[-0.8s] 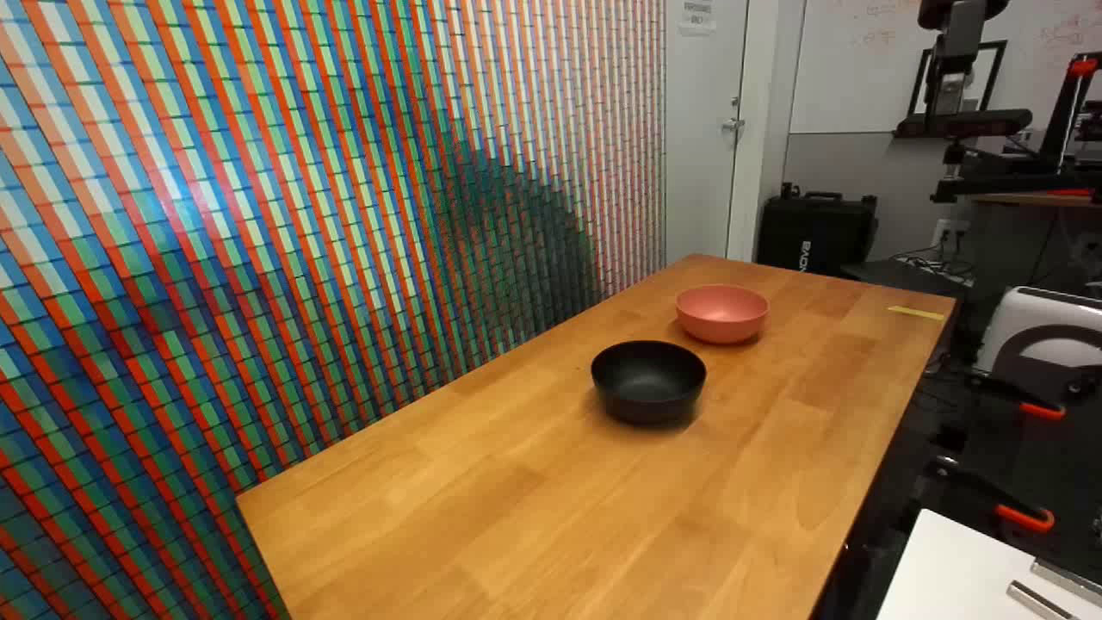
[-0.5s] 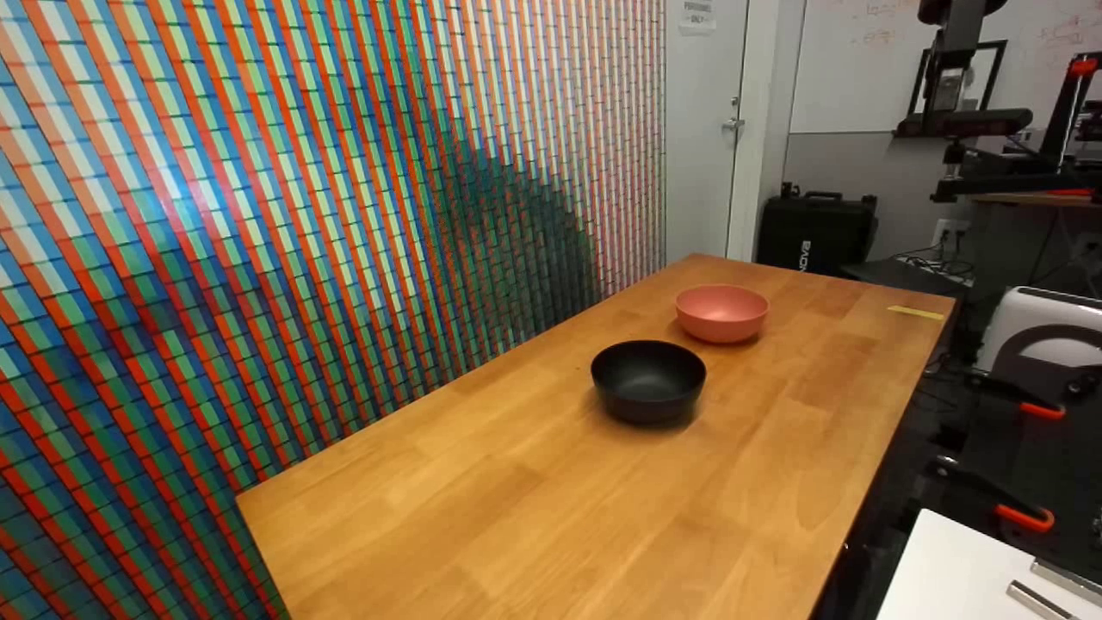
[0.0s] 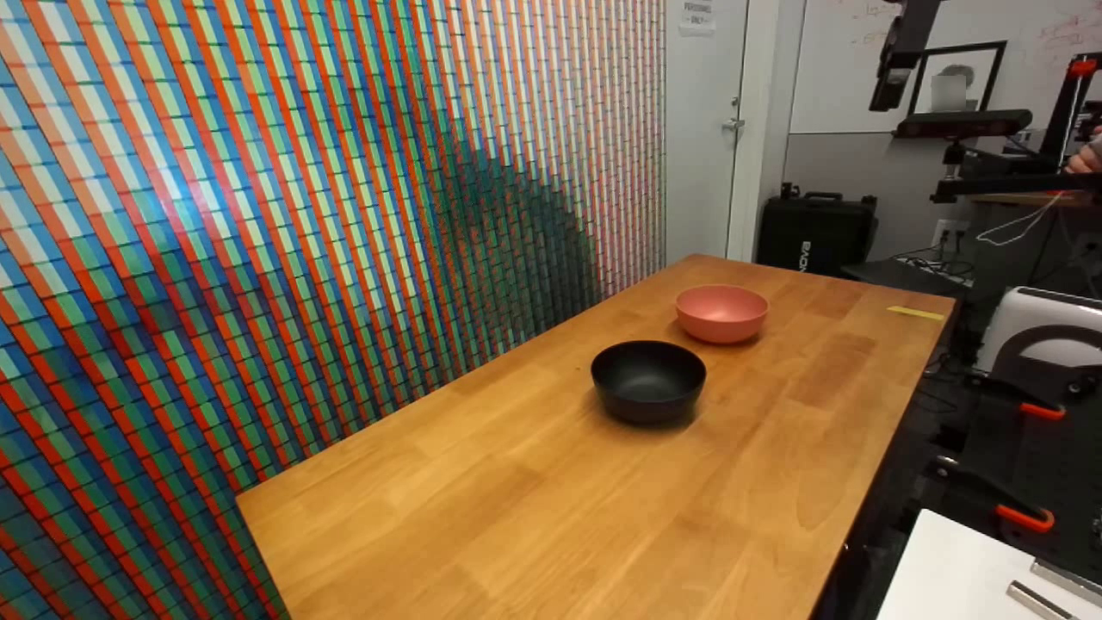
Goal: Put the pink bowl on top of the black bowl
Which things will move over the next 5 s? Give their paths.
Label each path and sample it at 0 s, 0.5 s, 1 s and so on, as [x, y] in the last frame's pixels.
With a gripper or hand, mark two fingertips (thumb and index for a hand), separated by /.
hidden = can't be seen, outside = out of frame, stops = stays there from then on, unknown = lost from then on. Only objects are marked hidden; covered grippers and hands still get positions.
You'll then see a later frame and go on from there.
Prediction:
pink bowl: [721, 313] [721, 313] [721, 313] [721, 313] [721, 313] [721, 313] [721, 313] [711, 300] [695, 263] [680, 276] [670, 303]
human hand: [1085, 146]/[1068, 162] [1009, 227]/[996, 252] [981, 291]/[973, 315] [982, 337]/[963, 354] [964, 351]/[947, 369] [970, 344]/[951, 362] [978, 329]/[957, 348] [1000, 262]/[985, 283] [1020, 253]/[1009, 276] [1028, 273]/[1019, 298] [1025, 299]/[1015, 324]
gripper: [879, 110]/[886, 108] [770, 99]/[761, 119] [752, 201]/[739, 228] [751, 280]/[741, 309] [736, 314]/[725, 344] [717, 331]/[712, 346] [711, 336]/[711, 338] [700, 325]/[699, 327] [677, 268]/[676, 269] [668, 287]/[668, 289] [668, 328]/[668, 330]

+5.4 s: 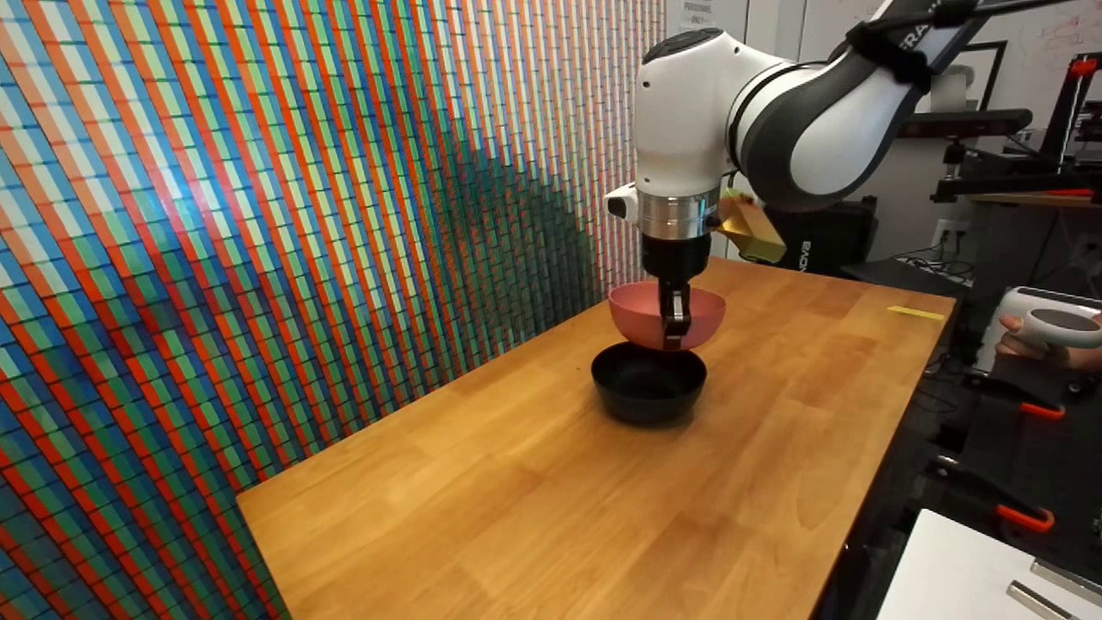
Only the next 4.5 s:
pink bowl: [666, 315] [660, 340] [653, 364] [651, 374] [651, 368] stops
human hand: [1012, 322]/[1000, 344] [1014, 316]/[1003, 340] [1015, 311]/[1005, 336] [1020, 291]/[1011, 317] [1022, 254]/[1015, 278] [1034, 216]/[1025, 234] [1054, 185]/[1043, 200] [1065, 174]/[1055, 190] [1072, 183]/[1062, 197] [1078, 191]/[1069, 205]
gripper: [670, 343]/[671, 346] [671, 368]/[671, 371] [666, 377]/[668, 387] [660, 349]/[667, 385] [684, 301]/[684, 337] [705, 263]/[699, 286] [733, 185]/[724, 198] [755, 134]/[747, 142] [763, 128]/[756, 134] [763, 129]/[756, 136]

